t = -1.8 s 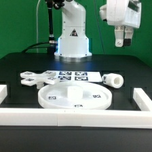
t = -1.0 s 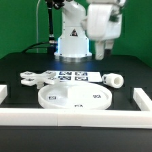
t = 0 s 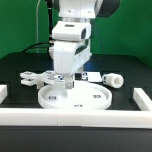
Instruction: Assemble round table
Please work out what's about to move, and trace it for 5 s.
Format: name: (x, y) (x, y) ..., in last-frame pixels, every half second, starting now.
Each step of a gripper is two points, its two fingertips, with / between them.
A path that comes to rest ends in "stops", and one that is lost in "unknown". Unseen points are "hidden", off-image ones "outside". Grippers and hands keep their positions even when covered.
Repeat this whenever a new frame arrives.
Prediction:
white round tabletop: (75, 96) (75, 96) (75, 96) (75, 96) (80, 97) (91, 99) (98, 99) (100, 100) stops
gripper: (70, 88)/(77, 81) (72, 97)/(79, 89) (72, 99)/(77, 91) (73, 98)/(77, 92) (77, 99)/(80, 94) (89, 100)/(91, 95) (98, 102)/(100, 96) (98, 103)/(101, 96) (98, 87)/(103, 81) (108, 70)/(118, 67) (113, 72)/(122, 69)

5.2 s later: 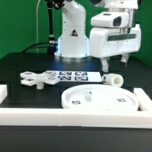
white cylindrical table leg: (113, 80) (113, 80) (113, 80) (113, 80) (113, 80) (113, 80) (114, 76) (112, 65) (111, 65) (111, 60) (114, 62)
gripper: (110, 72)/(121, 68) (112, 68)/(128, 66) (110, 70)/(126, 68) (107, 76)/(123, 74) (107, 81)/(123, 79) (110, 83)/(120, 81) (110, 80)/(120, 77) (108, 66)/(118, 62) (108, 66)/(119, 63) (108, 61)/(119, 58) (108, 61)/(121, 58)

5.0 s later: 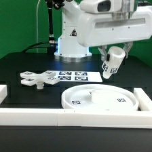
white round tabletop: (100, 100) (100, 100) (100, 100) (100, 100) (98, 99) (95, 99) (90, 99) stops
white cylindrical table leg: (114, 62) (109, 64) (107, 66) (106, 73) (104, 76) (99, 77) (95, 77) (96, 79) (95, 79) (94, 78) (93, 78)
gripper: (108, 61)/(121, 58) (104, 59)/(118, 58) (101, 61)/(115, 61) (100, 68)/(114, 67) (99, 71)/(112, 70) (94, 73)/(108, 73) (89, 72)/(103, 72) (91, 70)/(112, 70) (90, 62)/(112, 63) (84, 64)/(106, 65) (77, 64)/(99, 65)

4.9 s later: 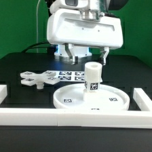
white round tabletop: (91, 99) (91, 99) (91, 99) (91, 99) (91, 99) (91, 99) (95, 99) (100, 100) (100, 101) stops
white cylindrical table leg: (93, 78) (93, 78) (94, 78) (94, 78) (94, 78) (94, 78) (96, 78) (100, 79) (102, 80) (103, 80) (101, 81)
gripper: (76, 64)/(98, 65) (87, 66)/(109, 64) (84, 72)/(106, 67) (83, 73)/(104, 68) (86, 73)/(100, 70) (87, 73)/(100, 70) (88, 72)/(104, 72) (92, 71)/(107, 73) (98, 71)/(110, 74) (102, 71)/(109, 75) (104, 72)/(103, 76)

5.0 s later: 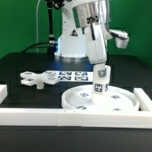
gripper: (104, 72)/(103, 76) (105, 70)/(109, 76) (101, 71)/(114, 75) (93, 72)/(117, 73) (90, 74)/(117, 72) (94, 75)/(116, 71) (96, 76)/(112, 71) (101, 79)/(105, 74) (111, 80)/(103, 75) (111, 80)/(96, 74) (109, 80)/(93, 75)

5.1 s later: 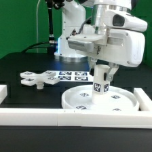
gripper: (107, 80)/(94, 76) (105, 80)/(94, 76) (98, 80)/(93, 76) (97, 79)/(101, 77) (96, 79)/(104, 77) (91, 79)/(106, 78) (93, 78)/(109, 78) (94, 78)/(109, 79) (99, 77)/(108, 80) (100, 77)/(109, 81) (96, 77)/(117, 79)

